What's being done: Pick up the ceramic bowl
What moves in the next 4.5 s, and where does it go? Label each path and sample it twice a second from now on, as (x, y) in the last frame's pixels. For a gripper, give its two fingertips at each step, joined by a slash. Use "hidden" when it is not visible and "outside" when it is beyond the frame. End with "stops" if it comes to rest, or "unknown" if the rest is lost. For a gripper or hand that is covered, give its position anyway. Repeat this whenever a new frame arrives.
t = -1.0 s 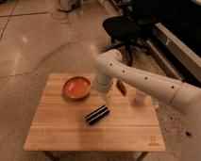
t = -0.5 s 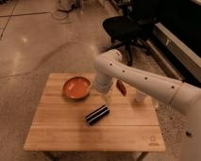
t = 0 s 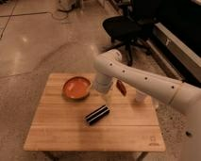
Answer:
robot's right gripper: (105, 104)/(86, 92) (105, 104)/(86, 92) (105, 104)/(86, 92) (103, 100)/(85, 89) (100, 95)/(83, 85) (99, 96)/(83, 88) (95, 97)/(81, 91) (89, 96)/(84, 94) (86, 92)/(85, 91) (84, 86)/(83, 86)

